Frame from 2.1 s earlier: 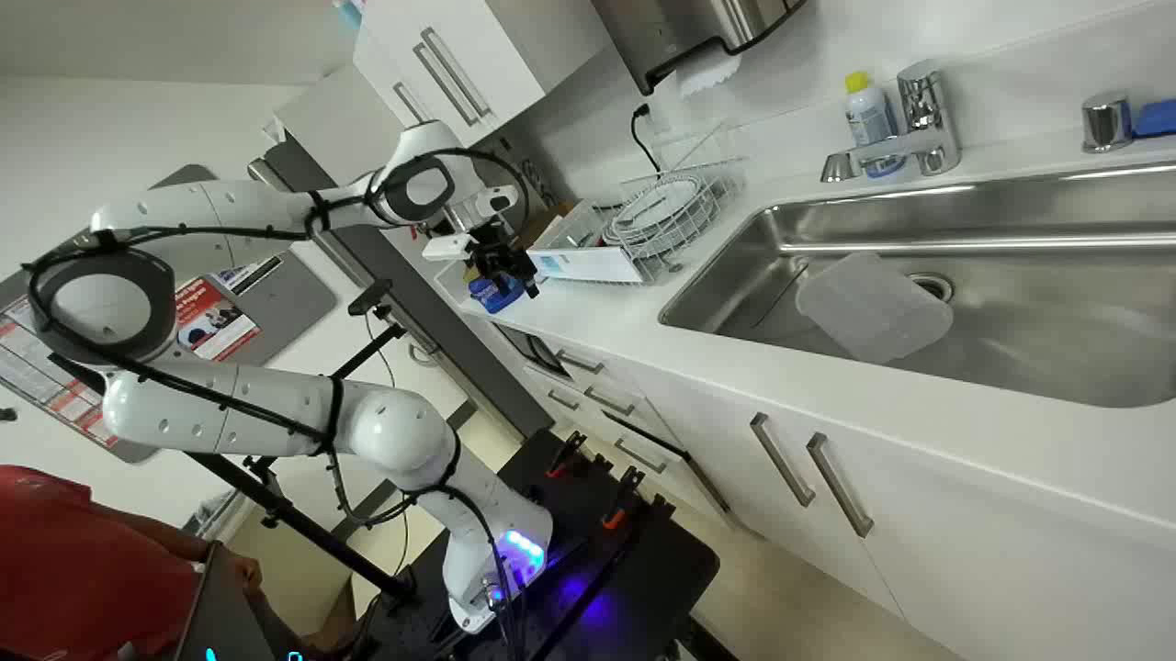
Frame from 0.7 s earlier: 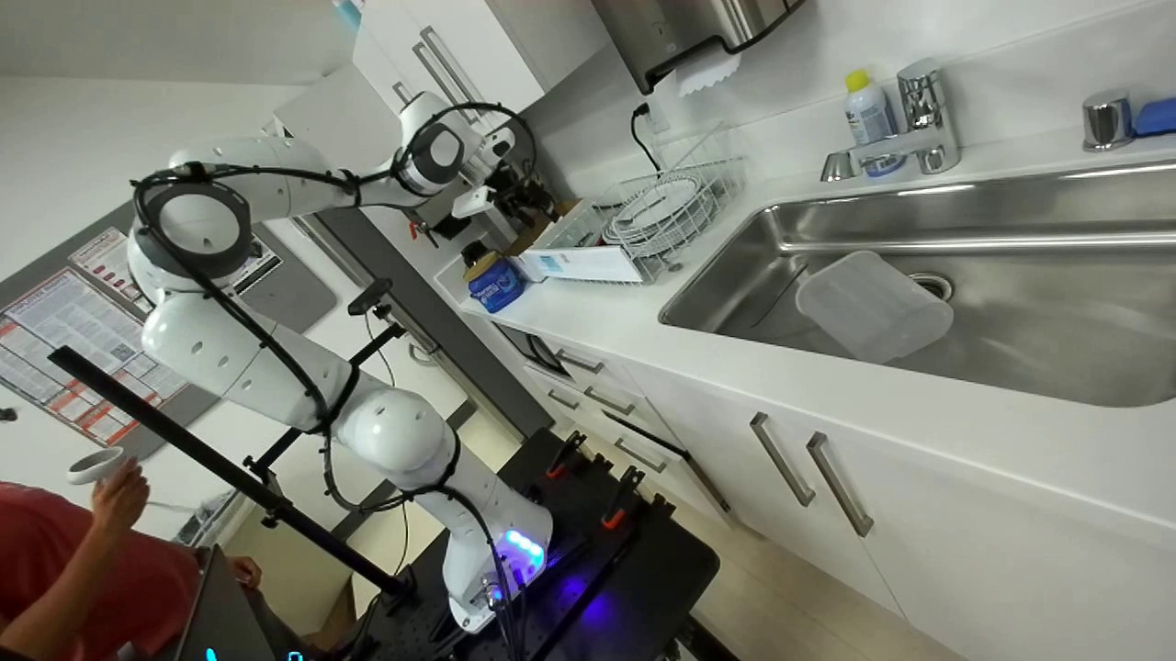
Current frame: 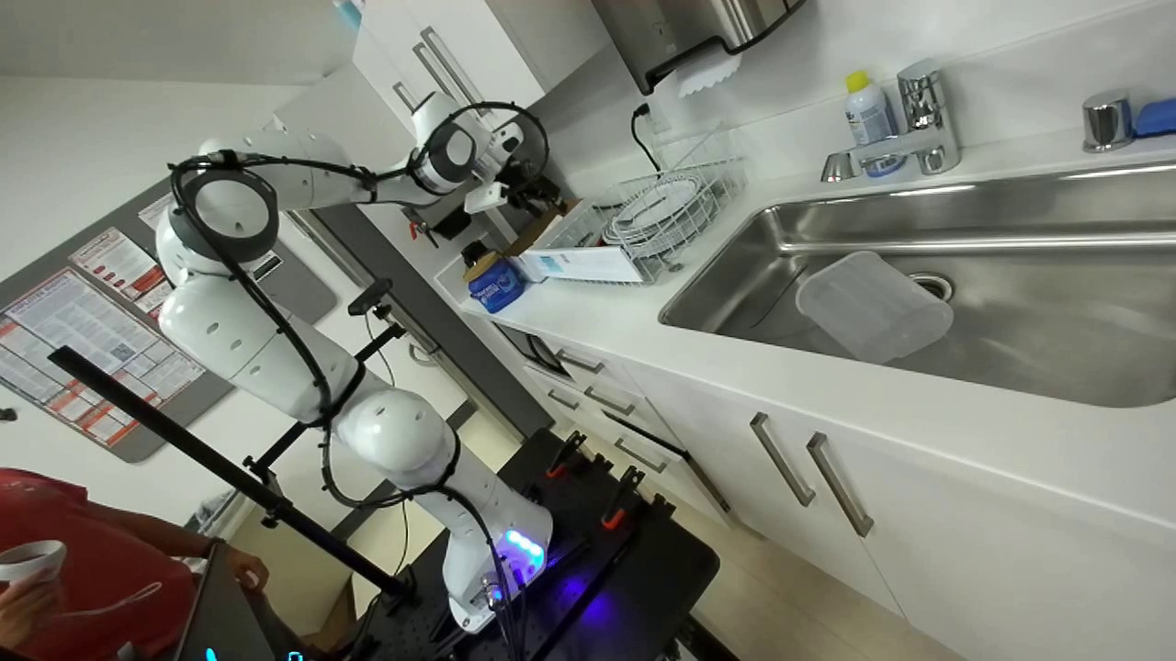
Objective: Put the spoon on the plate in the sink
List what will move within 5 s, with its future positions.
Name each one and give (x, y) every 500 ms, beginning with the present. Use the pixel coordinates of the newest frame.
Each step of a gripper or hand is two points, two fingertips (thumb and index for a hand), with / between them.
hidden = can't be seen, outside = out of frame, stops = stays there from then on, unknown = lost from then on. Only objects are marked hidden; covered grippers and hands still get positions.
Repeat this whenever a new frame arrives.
dark spoon: (639, 211) (639, 211) (639, 211) (639, 211) (639, 211) (639, 211) (639, 211) (639, 207) (638, 202) (634, 187) (629, 157)
white VR controller: (29, 571) (98, 543) (129, 529) (143, 524) (161, 530) (174, 536) (178, 538) (165, 536) (149, 534) (83, 548) (28, 577)
human hand on the left: (22, 578)/(55, 575) (92, 551)/(121, 547) (124, 536)/(152, 531) (137, 531)/(163, 525) (156, 537)/(183, 532) (170, 543)/(198, 539) (174, 543)/(200, 541) (161, 543)/(187, 540) (145, 542)/(173, 538) (73, 559)/(100, 555) (13, 592)/(39, 590)
gripper: (565, 208)/(542, 215) (601, 189)/(577, 191) (624, 188)/(602, 189) (626, 198)/(605, 199) (628, 204)/(609, 205) (641, 207)/(622, 207) (649, 208)/(633, 208) (648, 207)/(638, 207) (644, 203)/(642, 203) (639, 182)/(638, 182) (635, 147)/(633, 147)

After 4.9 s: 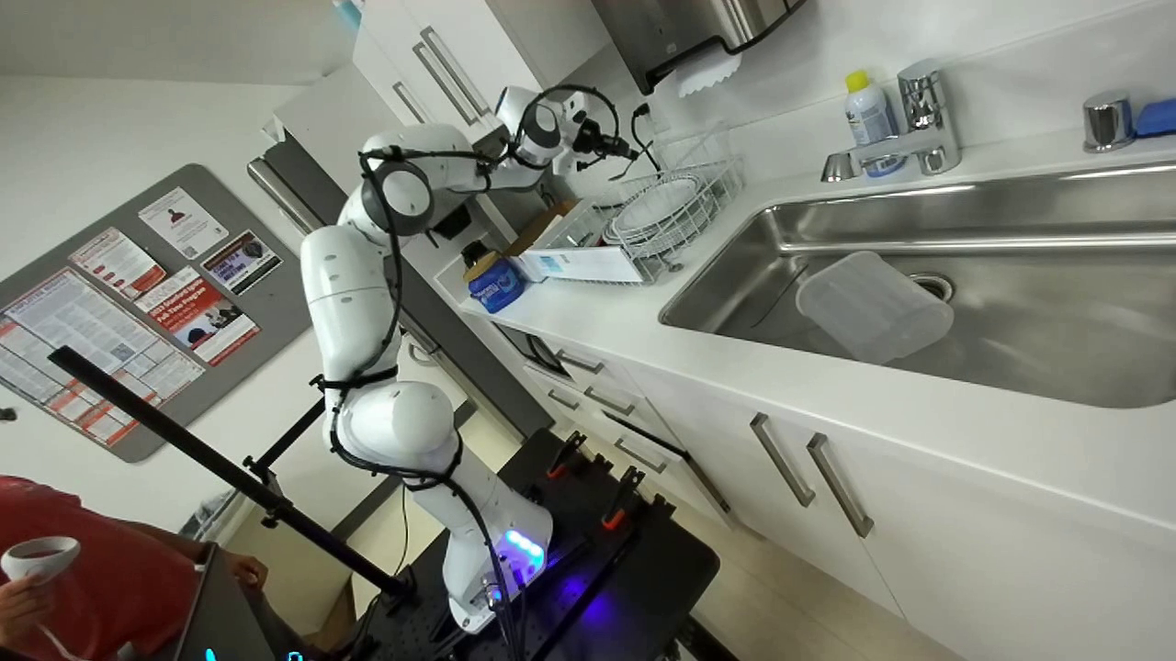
dark spoon: (630, 162) (625, 147) (634, 154) (641, 158) (668, 162) (714, 176) (738, 214) (747, 230) (759, 240) (782, 260) (799, 275)
white VR controller: (37, 567) (8, 605) (9, 641) (57, 549) (114, 594) (142, 630) (136, 652) hidden (28, 577) (59, 586) (77, 590)
human hand on the left: (18, 582)/(48, 578) (0, 615)/(18, 619) outside (46, 559)/(85, 558) (102, 606)/(144, 603) (125, 641)/(169, 643) outside outside (28, 578)/(59, 560) (56, 591)/(89, 572) (71, 600)/(107, 580)
gripper: (636, 155)/(634, 155) (630, 138)/(629, 138) (640, 147)/(639, 146) (643, 152)/(642, 151) (676, 151)/(676, 150) (726, 169)/(725, 167) (751, 210)/(750, 208) (754, 228)/(753, 227) (760, 234)/(759, 232) (795, 256)/(794, 254) (815, 276)/(814, 274)

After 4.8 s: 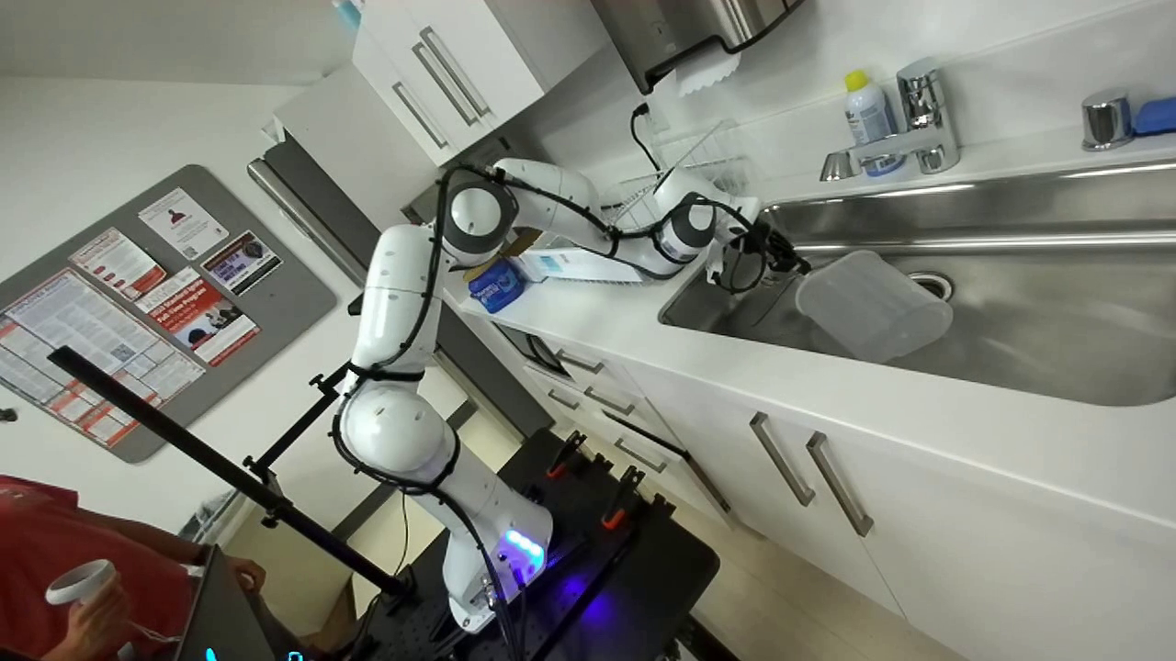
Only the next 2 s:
white VR controller: (85, 593) (65, 586) (40, 581) (2, 582) hidden
human hand on the left: (79, 602)/(114, 582) (59, 596)/(97, 577) (35, 591)/(73, 574) (0, 591)/(22, 578) outside
gripper: (807, 270)/(807, 268) (825, 283)/(825, 281) (827, 283)/(826, 275) (816, 268)/(809, 251) (797, 260)/(778, 250)

